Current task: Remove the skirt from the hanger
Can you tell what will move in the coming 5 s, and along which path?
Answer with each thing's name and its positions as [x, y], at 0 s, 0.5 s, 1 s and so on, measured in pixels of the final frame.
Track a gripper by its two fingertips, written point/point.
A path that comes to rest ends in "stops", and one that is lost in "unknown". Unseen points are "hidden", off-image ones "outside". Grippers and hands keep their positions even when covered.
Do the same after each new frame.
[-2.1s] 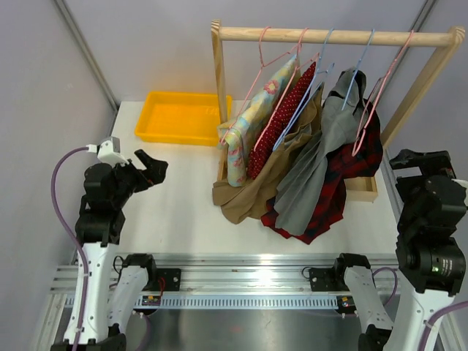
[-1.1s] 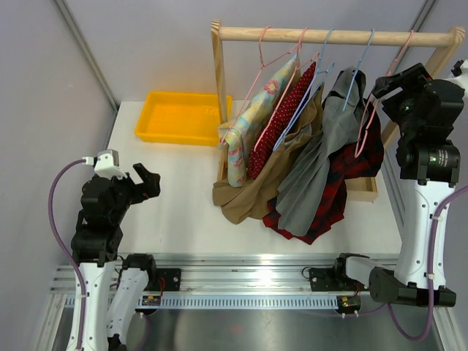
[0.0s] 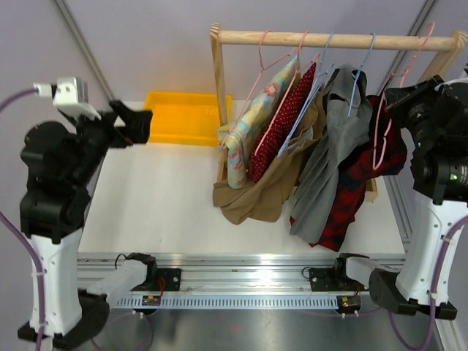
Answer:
red and black plaid skirt: [351, 174] [351, 195] [346, 208] [341, 221] [327, 238] [305, 263] [283, 288] [244, 265] [201, 226] [155, 162] [156, 103]
grey pleated skirt: [331, 154] [333, 153] [331, 149] [330, 144] [329, 142] [329, 141] [329, 140] [330, 142] [333, 146] [338, 147] [338, 143]
pink wire hanger: [393, 101] [396, 137] [396, 156] [395, 174] [392, 165] [389, 141] [386, 117] [385, 99] [385, 100] [394, 98] [392, 96]
robot's left gripper: [118, 112]/[151, 110] [254, 147]/[283, 176] [319, 212]/[343, 249] [351, 212]/[367, 236] [348, 237]/[348, 237] [345, 290]/[345, 290] [286, 290]/[286, 291] [208, 229]/[209, 229] [160, 178]/[161, 178] [123, 98]/[123, 98] [130, 22]/[131, 22]
robot's right gripper: [391, 92]/[391, 92] [391, 135]/[391, 135] [383, 153]/[383, 153] [385, 167]/[385, 167] [381, 164]/[381, 164] [387, 149]/[387, 149] [383, 108]/[383, 108] [384, 81]/[384, 81] [390, 90]/[405, 105] [393, 103]/[418, 125] [366, 131]/[388, 150]

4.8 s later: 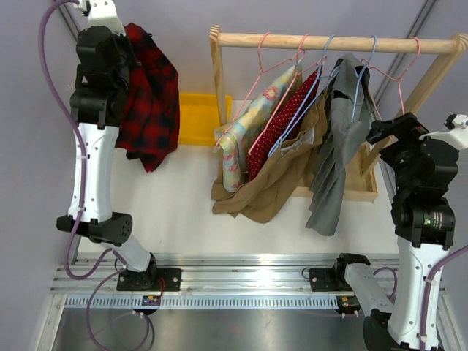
red and black plaid skirt: [145, 101] [179, 106] [185, 114] [186, 122] stops
grey pleated skirt: [339, 143] [336, 145] [334, 145] [331, 145] [331, 145] [334, 142] [335, 138] [338, 149] [341, 157] [329, 176] [306, 203]
pink wire hanger: [393, 95] [390, 98] [389, 100] [389, 102] [384, 102] [384, 101] [385, 102] [391, 101] [392, 101] [387, 101] [383, 102]
blue wire hanger: [360, 79] [359, 79] [359, 79] [358, 79] [358, 79] [360, 76] [369, 66] [374, 80] [376, 91] [372, 106] [368, 136]
robot's left gripper: [122, 45]/[122, 45] [155, 30]/[156, 30] [151, 96]/[173, 90] [102, 104]/[130, 88] [129, 166]/[156, 160] [144, 174]/[170, 171] [195, 121]/[225, 130] [294, 171]/[320, 197] [312, 189]/[326, 204] [310, 229]/[310, 229] [284, 262]/[284, 262]
robot's right gripper: [376, 123]/[400, 143] [363, 134]/[385, 152] [363, 129]/[386, 145] [357, 81]/[379, 92] [351, 87]/[363, 95] [347, 88]/[348, 88] [355, 75]/[355, 75] [355, 97]/[355, 97] [359, 102]/[359, 102] [356, 106]/[356, 106] [355, 109]/[355, 109]

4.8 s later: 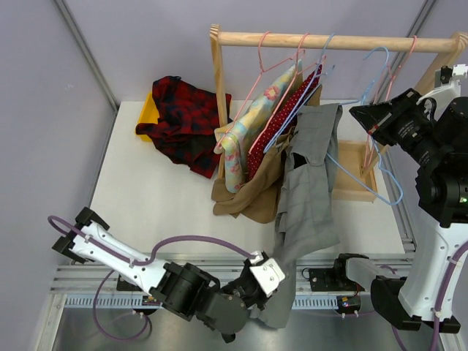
grey pleated skirt: [306, 205] [307, 198] [304, 198] [277, 230] [253, 223] [178, 175] [176, 127] [194, 107] [200, 118] stops
blue wire hanger: [366, 132] [372, 146] [376, 152] [370, 89] [371, 95] stops
robot's left gripper: [285, 268]/[286, 268] [293, 218]/[293, 218] [297, 207]/[297, 207] [233, 250]/[233, 250] [211, 203]/[211, 203] [144, 116]/[144, 116] [135, 8]/[135, 8] [169, 85]/[190, 79] [129, 88]/[155, 76] [162, 156]/[164, 156] [121, 190]/[149, 182]
robot's right gripper: [355, 109]/[355, 109] [364, 128]/[364, 128] [376, 126]/[376, 126] [370, 79]/[370, 79] [360, 85]/[384, 103] [359, 108]/[384, 126] [346, 132]/[369, 148] [343, 133]/[366, 148] [349, 124]/[373, 138] [341, 85]/[361, 96] [292, 81]/[310, 89]

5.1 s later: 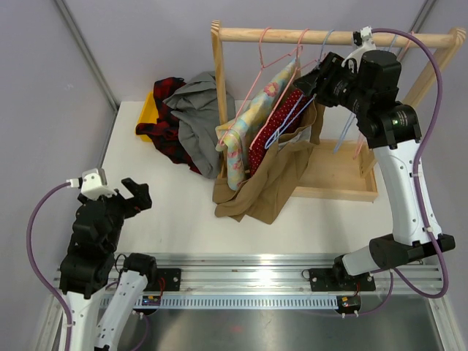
tan brown skirt: [273, 167] [287, 166] [309, 167] [314, 174] [333, 184] [318, 199] [290, 215] [281, 210] [279, 205] [287, 221] [223, 210]
red polka-dot skirt: [283, 121] [281, 126] [284, 130] [289, 119] [287, 122] [289, 123] [282, 116] [296, 116] [296, 116] [291, 120] [292, 123]
blue wire hanger: [366, 92] [367, 94] [373, 96] [379, 95] [380, 90] [377, 87] [376, 87] [377, 93] [372, 95] [367, 92] [366, 91]
blue wire hanger: [306, 94] [315, 91] [333, 95] [345, 104] [366, 118] [359, 125] [352, 136] [365, 180] [375, 192] [353, 186] [343, 203]
pink wire hanger: [290, 89] [291, 92] [293, 94] [299, 94] [298, 92] [298, 91] [294, 92] stops
robot's left gripper: [118, 193]/[146, 184] [125, 190]/[153, 184] [169, 109]/[197, 121] [282, 182]/[304, 210] [314, 181]/[334, 206] [323, 208]/[324, 208] [284, 238]/[285, 239] [281, 203]/[282, 203] [286, 158]/[287, 159] [269, 201]/[270, 201] [152, 174]/[152, 174]
robot's right gripper: [295, 83]/[307, 88] [301, 92]/[301, 92] [328, 89]/[328, 89] [341, 98]/[341, 98] [360, 113]/[360, 113] [358, 114]/[358, 114] [348, 112]/[348, 112] [359, 145]/[359, 145] [366, 167]/[366, 167] [337, 173]/[337, 173] [330, 193]/[330, 193]

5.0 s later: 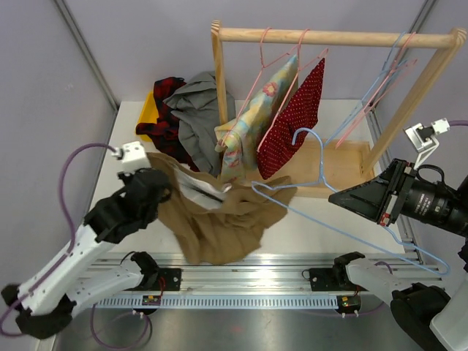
tan brown skirt: [218, 209] [126, 190] [156, 120] [168, 78] [176, 91] [177, 95] stops
red polka-dot skirt: [292, 123] [290, 123] [291, 123] [288, 123] [288, 124] [286, 124] [287, 118] [285, 125] [285, 123] [283, 122] [285, 118]
pink wire hanger: [379, 92] [380, 94] [382, 95] [387, 94] [389, 91] [392, 88] [402, 93] [393, 92] [392, 93] [390, 94] [388, 94]
blue wire hanger: [366, 91] [369, 92] [374, 95] [375, 95] [379, 93] [380, 89] [380, 88] [380, 88] [381, 91] [381, 92] [379, 94]
blue wire hanger: [342, 205] [347, 197] [362, 154] [352, 154] [358, 131] [359, 92] [360, 92] [340, 85] stops
robot's left gripper: [144, 174]/[144, 173] [115, 150]/[115, 150] [104, 55]/[104, 55] [153, 10]/[153, 9] [159, 106]/[178, 94] [121, 105]/[147, 92] [127, 176]/[155, 168] [130, 188]/[158, 182] [131, 190]/[159, 183] [131, 190]/[159, 184] [134, 157]/[166, 156]
robot's right gripper: [330, 194]/[330, 194] [333, 184]/[333, 184] [355, 140]/[355, 140] [344, 142]/[344, 142] [348, 120]/[348, 120] [366, 84]/[366, 84] [355, 86]/[355, 86] [350, 80]/[379, 96] [294, 72]/[314, 79] [286, 93]/[286, 93] [290, 86]/[290, 86]

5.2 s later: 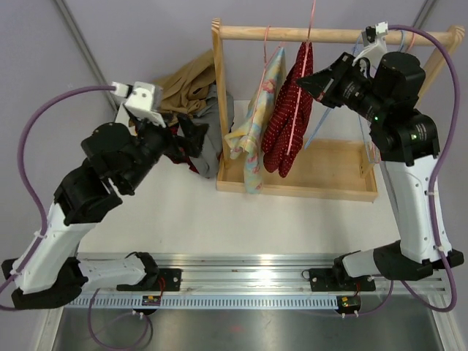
red polka-dot skirt: [288, 116] [306, 134] [309, 150] [287, 179] [247, 212] [206, 230] [164, 184] [143, 90] [161, 72] [168, 85] [167, 86]
pink wire hanger: [388, 95] [390, 94] [389, 92] [388, 90] [387, 88] [386, 86] [392, 86] [391, 87] [391, 89] [389, 92] [388, 95]
blue wire hanger: [339, 89] [349, 92] [351, 90] [353, 90] [351, 90] [347, 89] [351, 89] [349, 91] [344, 92] stops
pink wire hanger: [301, 78] [322, 99] [325, 110] [325, 101] [325, 91] [323, 91] [312, 82] [305, 93] [301, 89] stops
robot's left gripper: [176, 116]/[209, 124] [263, 163]/[286, 187] [302, 169]/[303, 169] [274, 206]/[274, 206] [241, 253]/[242, 253] [192, 202]/[192, 202] [152, 148]/[152, 148] [102, 10]/[103, 10] [171, 46]/[185, 42] [141, 83]/[165, 71] [106, 155]/[134, 143]
robot's right gripper: [300, 81]/[300, 81] [319, 98]/[319, 98] [328, 112]/[328, 112] [324, 109]/[324, 109] [334, 85]/[334, 85] [327, 89]/[327, 89] [317, 84]/[317, 84] [311, 104]/[332, 115] [313, 121]/[334, 130] [318, 108]/[338, 108] [268, 82]/[287, 84]

